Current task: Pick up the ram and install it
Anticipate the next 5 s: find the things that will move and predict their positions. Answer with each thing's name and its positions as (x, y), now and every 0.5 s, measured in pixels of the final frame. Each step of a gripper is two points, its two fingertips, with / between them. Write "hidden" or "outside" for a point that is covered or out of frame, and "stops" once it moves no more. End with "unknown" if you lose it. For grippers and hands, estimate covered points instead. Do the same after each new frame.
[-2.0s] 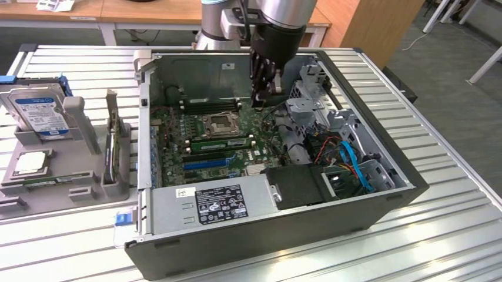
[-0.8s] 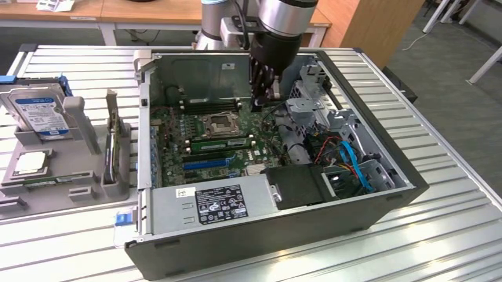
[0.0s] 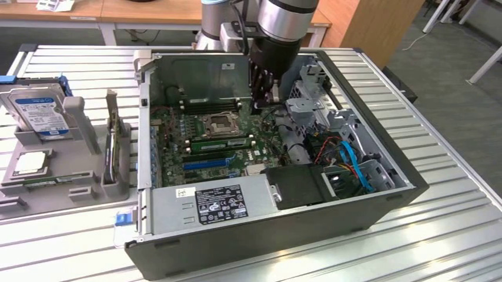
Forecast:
black robot gripper: (256, 115)/(256, 113) (256, 116)/(255, 114) (256, 118)/(255, 115) (256, 119)/(255, 116) (255, 120)/(254, 117) (255, 121)/(254, 118) (254, 122)/(253, 120) stops

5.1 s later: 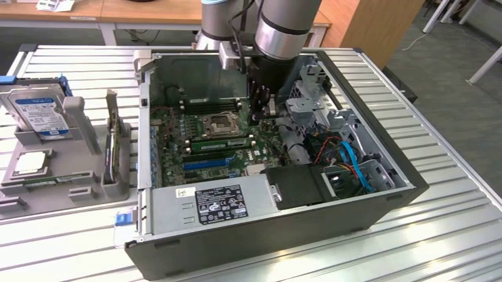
black robot gripper: (253, 125)/(253, 123) (253, 127)/(252, 125) (253, 129)/(252, 127) (252, 131)/(251, 128) (252, 132)/(251, 130) stops

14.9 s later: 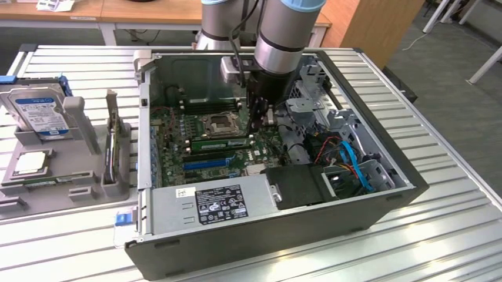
black robot gripper: (252, 133)/(251, 131) (252, 133)/(251, 130) (252, 132)/(252, 130) (252, 132)/(251, 129) (247, 132)/(247, 130) (243, 132)/(242, 130) (239, 133)/(238, 131) (234, 133)/(233, 131) (230, 134)/(229, 132) (225, 134)/(224, 132) (220, 135)/(220, 133)

